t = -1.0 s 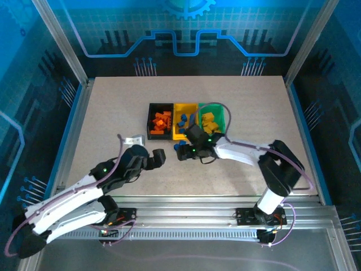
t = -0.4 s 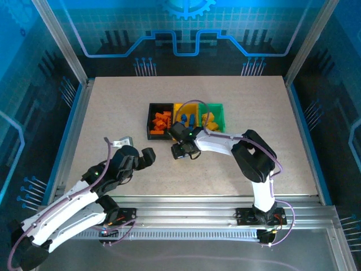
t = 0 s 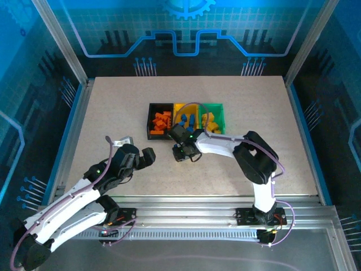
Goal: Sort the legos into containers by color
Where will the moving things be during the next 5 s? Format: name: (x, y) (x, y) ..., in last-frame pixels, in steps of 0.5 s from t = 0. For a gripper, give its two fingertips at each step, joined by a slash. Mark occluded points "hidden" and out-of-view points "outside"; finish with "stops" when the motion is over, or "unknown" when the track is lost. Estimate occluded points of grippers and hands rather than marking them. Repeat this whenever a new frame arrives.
blue lego brick: (182, 155) hidden hidden (179, 120) (179, 120) (179, 120) hidden (179, 120) stops
blue lego brick: (178, 147) (178, 147) (178, 147) (178, 147) hidden hidden hidden hidden hidden (187, 114) (187, 114)
robot's left gripper: (132, 159)/(150, 152) (135, 161)/(153, 154) (140, 162)/(159, 157) (160, 152)/(174, 150) (172, 146)/(182, 145) (173, 147)/(177, 147) (178, 134)/(182, 134) (185, 114)/(189, 114) (184, 111)/(198, 109) (162, 127)/(181, 124) (142, 159)/(158, 154)
robot's right gripper: (179, 156)/(184, 154) (179, 122)/(186, 122) (181, 117)/(193, 117) (192, 123)/(205, 124) (204, 135)/(216, 136) (208, 133)/(220, 135) (210, 135)/(222, 137) (211, 143)/(223, 145) (201, 150)/(215, 151) (184, 150)/(198, 149) (178, 145)/(192, 146)

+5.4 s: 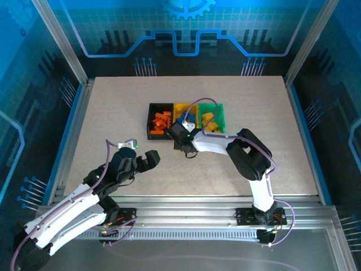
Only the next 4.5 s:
robot's left gripper: (141, 161)/(157, 155) (140, 161)/(156, 155) (140, 163)/(156, 157) (139, 163)/(156, 157) (135, 150)/(153, 144) (116, 127)/(136, 122) (110, 131)/(129, 129) (113, 128)/(132, 126) stops
robot's right gripper: (180, 143)/(191, 144) (186, 146)/(193, 146) (179, 119)/(186, 119) (180, 114)/(193, 115) (194, 110)/(210, 112) (217, 126)/(237, 130) (227, 131)/(248, 133) (246, 127)/(267, 129) (236, 131)/(255, 130) (234, 129)/(253, 127)

